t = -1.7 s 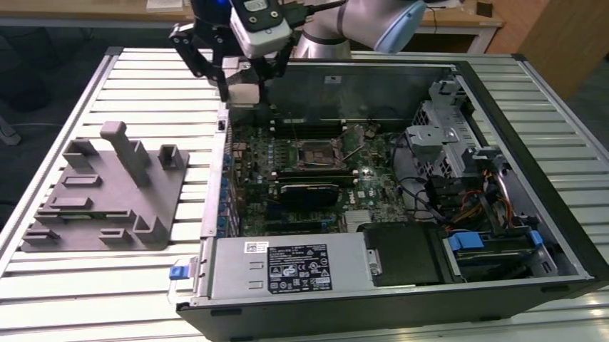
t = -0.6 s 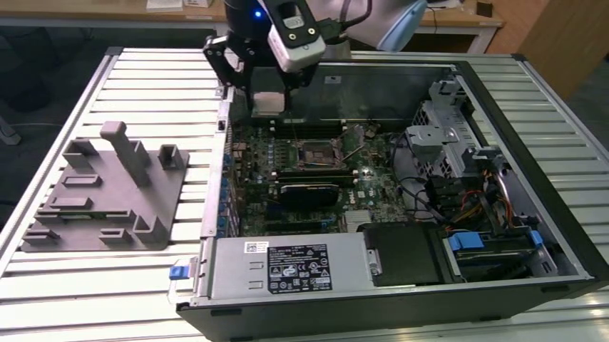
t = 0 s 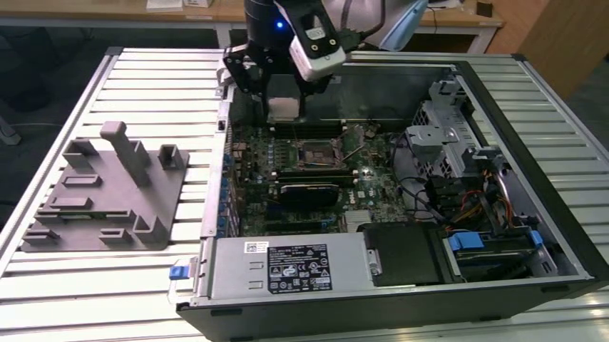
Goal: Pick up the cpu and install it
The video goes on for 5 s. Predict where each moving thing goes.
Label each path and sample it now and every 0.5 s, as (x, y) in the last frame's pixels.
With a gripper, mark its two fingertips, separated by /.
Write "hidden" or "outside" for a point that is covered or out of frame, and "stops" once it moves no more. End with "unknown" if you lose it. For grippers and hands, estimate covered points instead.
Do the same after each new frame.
silver square CPU: (284, 108) (292, 112) (300, 116) (306, 119) (310, 121) (313, 124) (316, 127) (319, 129) (321, 132) stops
gripper: (299, 112)/(269, 112) (308, 116)/(278, 116) (316, 119)/(287, 119) (321, 122)/(292, 121) (325, 124)/(297, 124) (329, 127)/(302, 127) (332, 130)/(305, 130) (333, 133)/(306, 133) stops

